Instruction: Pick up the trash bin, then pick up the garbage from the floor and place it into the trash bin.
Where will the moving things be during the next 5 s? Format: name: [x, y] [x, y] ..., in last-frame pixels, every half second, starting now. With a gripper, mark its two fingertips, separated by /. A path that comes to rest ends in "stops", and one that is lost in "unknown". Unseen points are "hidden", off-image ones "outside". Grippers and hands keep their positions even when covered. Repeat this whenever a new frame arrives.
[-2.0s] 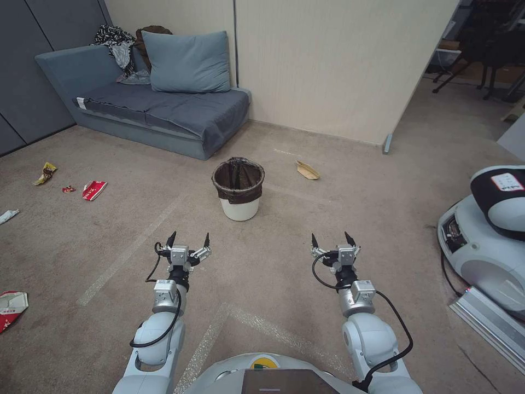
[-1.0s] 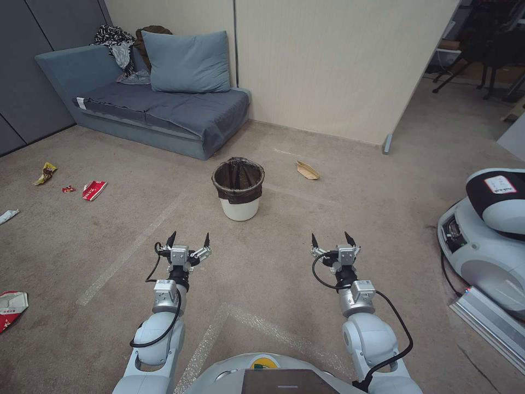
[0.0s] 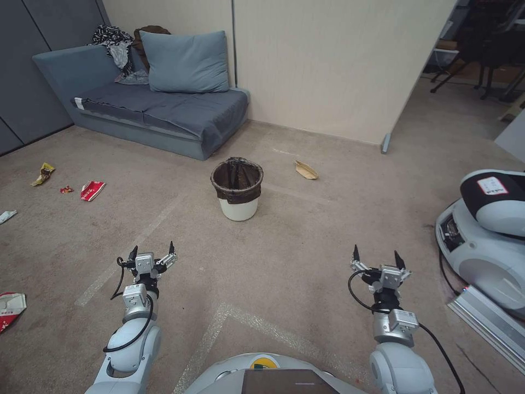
white trash bin with black liner: [237, 189] [238, 189] [239, 189] [239, 189] [239, 189] [238, 191] [237, 203] [235, 216] [234, 231] [233, 247] [232, 253]
brown paper bag: [306, 171] [307, 171] [308, 171] [308, 171] [308, 171] [308, 172] [310, 181] [312, 189] [316, 199] [320, 210] [322, 213]
robot's left gripper: [143, 242]/[178, 238] [137, 245]/[172, 240] [136, 244]/[172, 239] [137, 244]/[172, 239] [137, 244]/[172, 239] [138, 244]/[172, 239] [137, 243]/[172, 238] [137, 242]/[172, 238] [137, 242]/[172, 237] [136, 240]/[172, 235] [135, 230]/[171, 227]
robot's right gripper: [352, 239]/[320, 239] [397, 250]/[358, 243] [394, 249]/[356, 242] [393, 249]/[354, 243] [391, 249]/[353, 243] stops

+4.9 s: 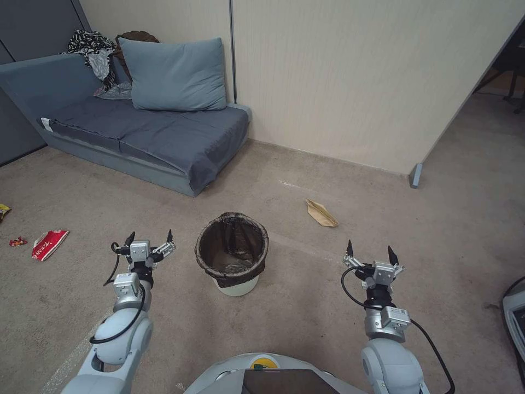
robot's left gripper: [135, 236]/[171, 232] [153, 225]/[186, 226] [162, 231]/[193, 234] [172, 230]/[200, 232] [185, 224]/[212, 227] [194, 233]/[220, 233] [197, 236]/[221, 233] [198, 238]/[222, 234] [199, 240]/[223, 235] [202, 240]/[219, 237] [206, 239]/[209, 239]
robot's right gripper: [388, 246]/[350, 240] [390, 249]/[352, 242] [382, 248]/[346, 242] [370, 246]/[336, 241] [368, 246]/[334, 240] [369, 245]/[335, 239] [366, 246]/[333, 240] [366, 245]/[333, 238] stops

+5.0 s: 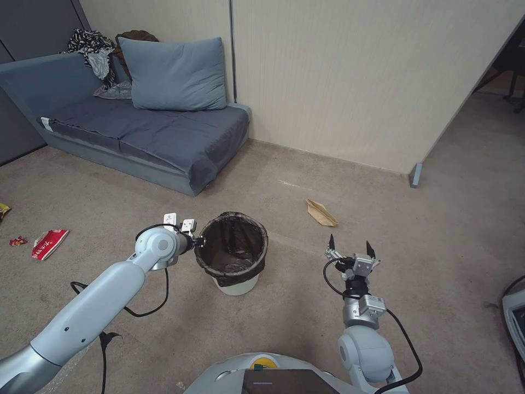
white trash bin with black liner: [232, 253] [234, 252] [234, 249] [231, 239] [227, 229] [235, 240] [235, 247] stops
brown paper bag: [322, 213] [322, 213] [322, 213] [322, 213] [322, 213] [322, 213] [322, 213] [322, 213] [323, 217] [325, 227] [329, 238]
robot's left gripper: [206, 239]/[209, 239] [210, 241]/[211, 241] [209, 239]/[211, 239] [200, 230]/[202, 230] [197, 210]/[199, 210] [209, 212]/[211, 212] [210, 219]/[211, 219] stops
robot's right gripper: [366, 242]/[332, 235] [366, 242]/[332, 234] [367, 240]/[333, 233] [367, 239]/[333, 232] [376, 236]/[341, 229] [377, 233]/[342, 226] stops

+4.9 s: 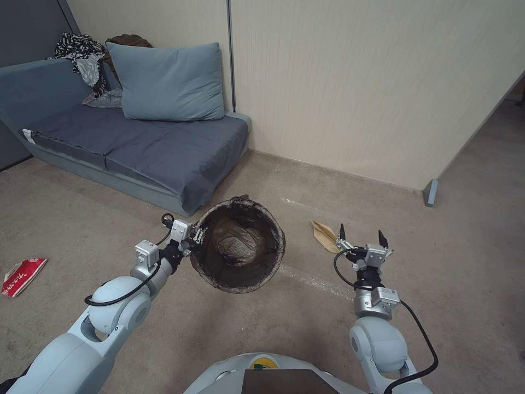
white trash bin with black liner: [238, 245] [239, 244] [238, 244] [239, 242] [242, 240] [243, 239] stops
robot's left gripper: [211, 217]/[212, 217] [212, 215]/[213, 216] [211, 216]/[213, 216] [211, 215]/[213, 215] [214, 213]/[215, 214] [218, 210]/[219, 211] stops
robot's right gripper: [379, 231]/[343, 224] [378, 231]/[342, 224] [380, 228]/[344, 223] [389, 212]/[354, 215] [388, 205]/[356, 210] [383, 206]/[357, 217] [348, 223]/[330, 237] [342, 225]/[325, 238] [344, 234]/[327, 245] [350, 238]/[332, 249] [353, 239]/[334, 249]

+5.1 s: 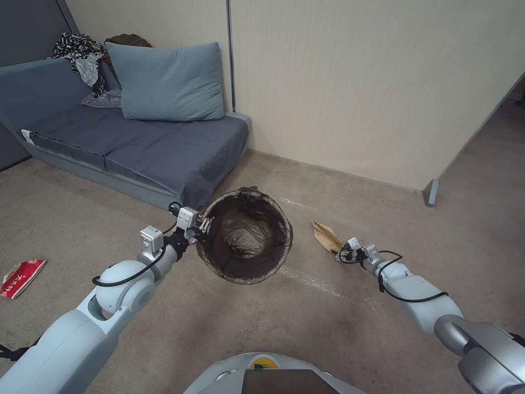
brown paper bag: [329, 238] [329, 238] [330, 237] [330, 236] [331, 234] [331, 231] [333, 191] [326, 159] [294, 159] [268, 186] [253, 207]
robot's right gripper: [353, 240]/[335, 249] [347, 239]/[331, 247] [346, 244]/[334, 250] [343, 245]/[334, 250] [340, 245]/[338, 246] [341, 241]/[341, 241] [339, 205]/[339, 205] [343, 168]/[343, 169] [316, 173]/[316, 173] [289, 208]/[288, 208] [274, 224]/[274, 225]

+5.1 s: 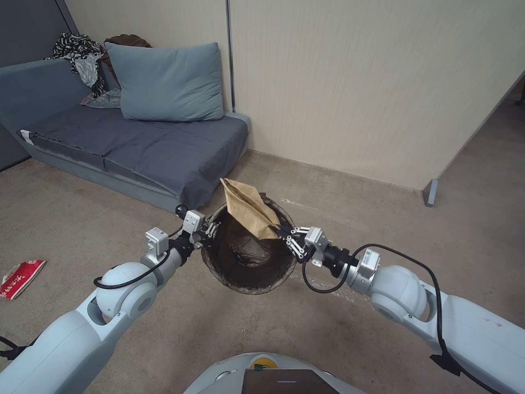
brown paper bag: [250, 210] [244, 218] [241, 228] [240, 237] [239, 247] [240, 253] [242, 255] [243, 258] [243, 258] [241, 256] [239, 254]
robot's left gripper: [225, 212]/[227, 212] [225, 211]/[226, 212] [226, 210]/[227, 211] [225, 211]/[226, 211] [222, 213]/[223, 213] [219, 217]/[220, 218] [223, 222]/[224, 223] [222, 222]/[223, 222] [221, 222]/[222, 222] stops
robot's right gripper: [272, 227]/[272, 227] [263, 236]/[263, 237] [268, 228]/[258, 246] [276, 219]/[257, 250] [294, 185]/[269, 212] [354, 183]/[320, 191] [399, 229]/[356, 225] [398, 234]/[355, 229] [397, 232]/[354, 227] stops

